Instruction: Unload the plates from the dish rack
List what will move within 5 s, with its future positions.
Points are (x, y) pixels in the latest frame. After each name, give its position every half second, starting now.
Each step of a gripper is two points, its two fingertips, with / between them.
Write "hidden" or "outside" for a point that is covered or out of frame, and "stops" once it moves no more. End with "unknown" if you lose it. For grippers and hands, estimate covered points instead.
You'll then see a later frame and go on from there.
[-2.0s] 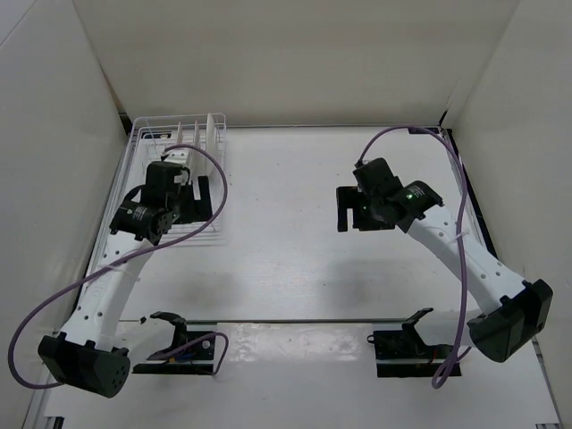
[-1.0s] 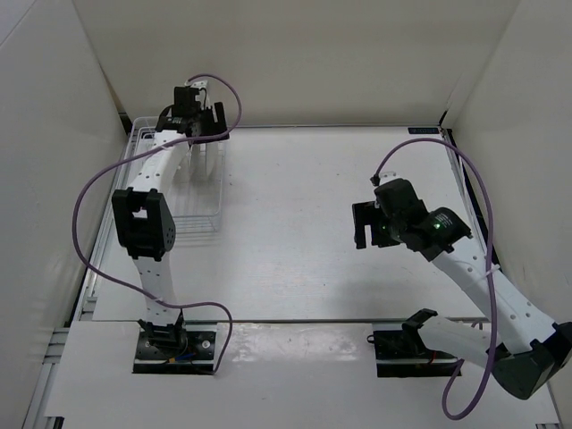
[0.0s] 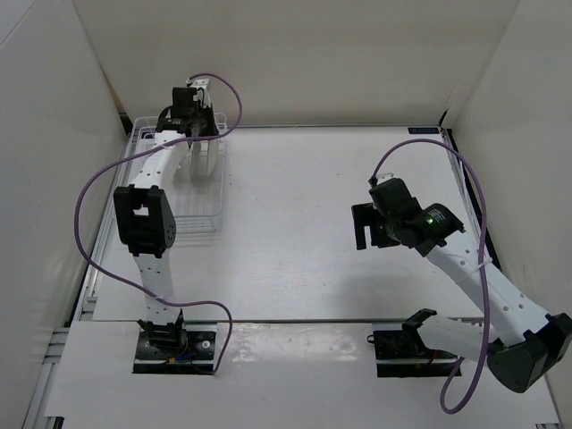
white plate with dark rim: (212, 145) (213, 100) (239, 145) (261, 195) (284, 245) stops
robot's left gripper: (216, 132)/(218, 132) (220, 98)/(221, 98) (312, 194)/(312, 195) (295, 247)/(296, 249) (297, 258)/(300, 273) (298, 250)/(306, 279) (209, 138)/(233, 144) (191, 138)/(208, 137) (196, 139)/(212, 138) (200, 145)/(201, 145) (198, 138)/(199, 138)
robot's right gripper: (359, 240)/(390, 235) (368, 234)/(400, 231) (399, 227)/(434, 231) (412, 238)/(448, 243) (415, 239)/(451, 244) (415, 237)/(452, 241) (399, 235)/(434, 236) (387, 239)/(421, 236) (387, 238)/(421, 235) (386, 235)/(420, 233) (385, 233)/(419, 231)

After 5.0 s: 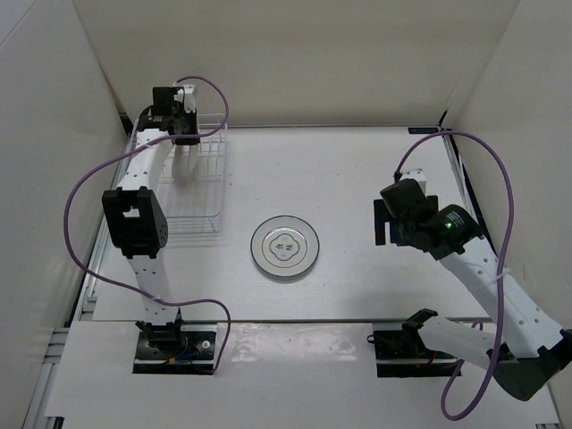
plate with orange sunburst: (192, 141) hidden (248, 245) (256, 233) (253, 257) (219, 280) (213, 286) stops
robot's left gripper: (199, 140)/(199, 140) (236, 135)/(237, 135) (253, 239)/(254, 240) (265, 251)/(265, 252) (260, 267)/(260, 268) (228, 293)/(229, 294) (222, 297)/(223, 298) (213, 292)/(223, 306) (212, 286)/(228, 307) stops
robot's right gripper: (385, 234)/(419, 231) (389, 232)/(424, 233) (395, 237)/(431, 239) (400, 236)/(436, 238) (404, 238)/(440, 240) (403, 247)/(438, 249) (404, 249)/(439, 253) (406, 251)/(442, 255) stops

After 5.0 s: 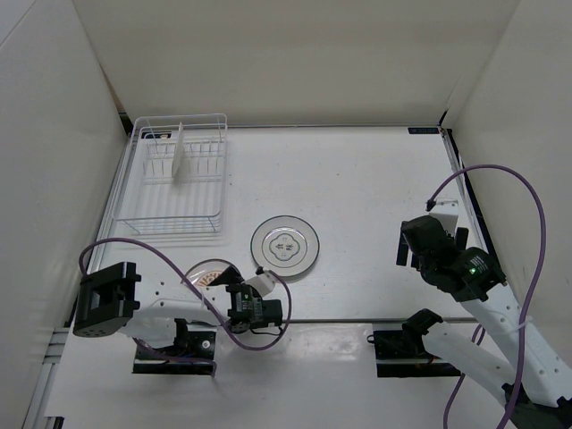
robot's left gripper: (209, 287)/(229, 308) (213, 285)/(234, 306) (228, 280)/(249, 303) (240, 266)/(260, 290) (221, 219)/(245, 235) (182, 144)/(207, 145) (164, 136)/(189, 134) (177, 134)/(196, 132) (182, 137)/(193, 137) (192, 144)/(192, 144) (195, 147)/(195, 147)
robot's right gripper: (409, 251)/(444, 255) (410, 251)/(445, 255) (411, 251)/(447, 255) (411, 253)/(446, 257) (409, 255)/(444, 258) (404, 256)/(439, 258) (393, 255)/(427, 255) (391, 250)/(424, 249) (391, 255)/(424, 254) stops

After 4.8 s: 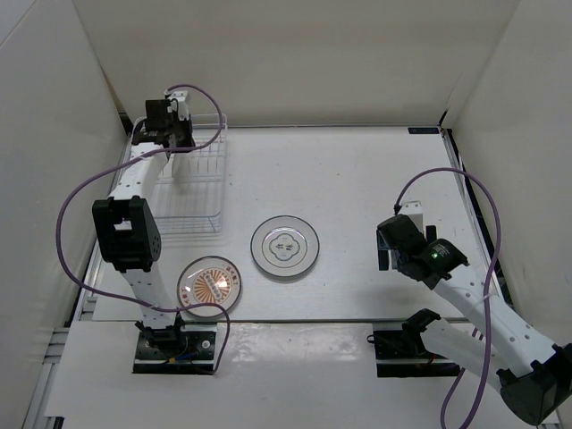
robot's left gripper: (194, 145)/(194, 145) (192, 146)/(198, 146) (189, 147)/(203, 148) (199, 156)/(199, 156) (195, 143)/(195, 143) (186, 147)/(208, 147) (174, 139)/(196, 139) (179, 148)/(190, 148) (181, 148)/(183, 148) (217, 97)/(220, 97) (254, 245)/(255, 247)

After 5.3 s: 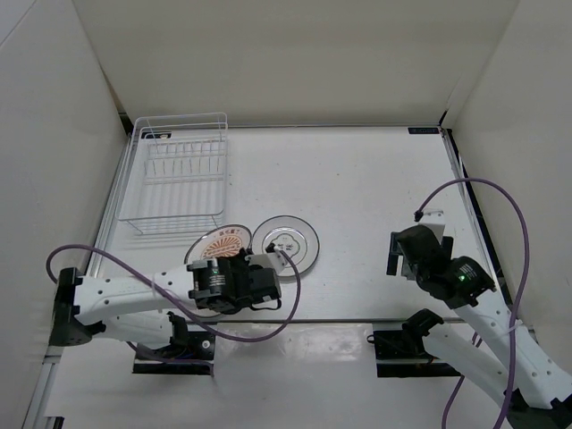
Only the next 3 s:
plate with orange sunburst: (218, 252) (221, 267) (213, 275) (212, 285) (212, 289) stops
robot's left gripper: (224, 261)/(225, 264) (227, 279)/(228, 280) (221, 286)/(222, 288) (213, 283)/(225, 300) (215, 286)/(233, 309) (210, 281)/(234, 301) (199, 268)/(226, 282)

